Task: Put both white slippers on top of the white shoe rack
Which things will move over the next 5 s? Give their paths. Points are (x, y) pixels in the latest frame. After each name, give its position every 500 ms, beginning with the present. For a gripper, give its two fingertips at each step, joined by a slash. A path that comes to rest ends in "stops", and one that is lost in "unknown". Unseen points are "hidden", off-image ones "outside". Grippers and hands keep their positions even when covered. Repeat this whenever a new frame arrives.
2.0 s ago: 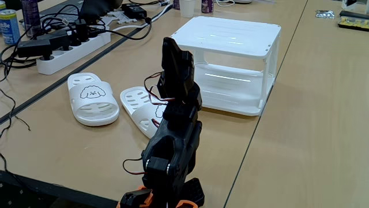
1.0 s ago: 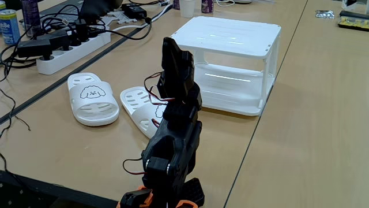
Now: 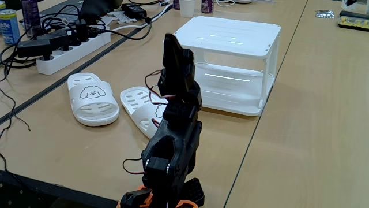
gripper: (171, 31)/(171, 30) outside (223, 1)/(223, 2) (202, 32)/(202, 33) (200, 39)/(200, 40) (181, 24)/(181, 25) (150, 61)/(150, 62) (112, 71)/(112, 76) (120, 73)/(120, 79) (122, 68)/(121, 73) (124, 84)/(123, 91)

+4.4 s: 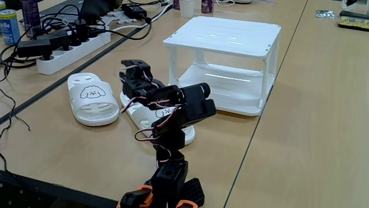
gripper: (123, 63)/(122, 69) (123, 82)/(122, 88) (125, 100)/(125, 110) (111, 95)/(111, 106) (108, 94)/(108, 105) (98, 91)/(99, 102) (95, 91)/(95, 102) (95, 96)/(96, 110) (93, 95)/(93, 109) (94, 90)/(94, 104) (97, 88)/(97, 92)

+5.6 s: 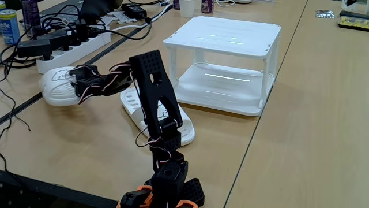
white slipper with dog print: (67, 85) (72, 63) (95, 36) (124, 13) (161, 8) (177, 4) (186, 6) (193, 10) (197, 13) (197, 16) (197, 19)
gripper: (70, 77)/(70, 78) (73, 57)/(73, 58) (97, 24)/(97, 25) (135, 1)/(135, 2) outside outside outside (193, 5)/(193, 6) outside/(193, 0) (194, 8)/(193, 10) (194, 11)/(193, 12)

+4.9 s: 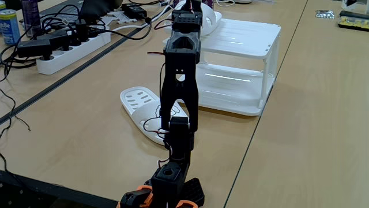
white slipper with dog print: (197, 18) (198, 20) (198, 24) stops
white slipper with dog print: (156, 116) (156, 116) (156, 116) (156, 116) (156, 116) (156, 116) (156, 116) (156, 116) (155, 116) (144, 115) (135, 113)
gripper: (194, 11)/(193, 13) (198, 12)/(197, 13) (202, 13)/(200, 21) (201, 19)/(198, 30) (200, 17)/(197, 28) (199, 14)/(195, 26) (241, 55)/(237, 66) (235, 99)/(235, 99) (208, 109)/(208, 109) (180, 116)/(180, 116) (162, 117)/(161, 117)

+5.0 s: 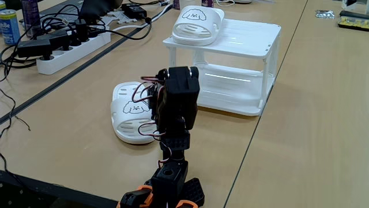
gripper: (162, 117)/(161, 117) (160, 104)/(159, 105) (155, 121)/(155, 122) (151, 105)/(151, 106) (145, 115)/(145, 116) (145, 120)/(145, 121) (134, 121)/(134, 126) (136, 112)/(136, 123) (140, 105)/(139, 120) (137, 102)/(136, 116) (137, 102)/(136, 116)

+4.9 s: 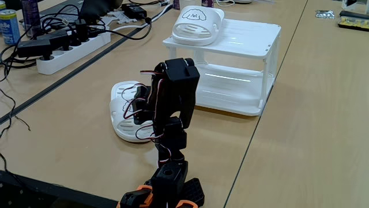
white slipper with dog print: (134, 112) (126, 99) (118, 87) (108, 58) (121, 25) (148, 5) (187, 3) (234, 7) (263, 11) (261, 14) (250, 14)
gripper: (137, 102)/(136, 116) (136, 97)/(136, 99) (122, 76)/(121, 77) (114, 49)/(114, 51) (124, 15)/(124, 17) outside outside outside outside (244, 1)/(244, 2) outside

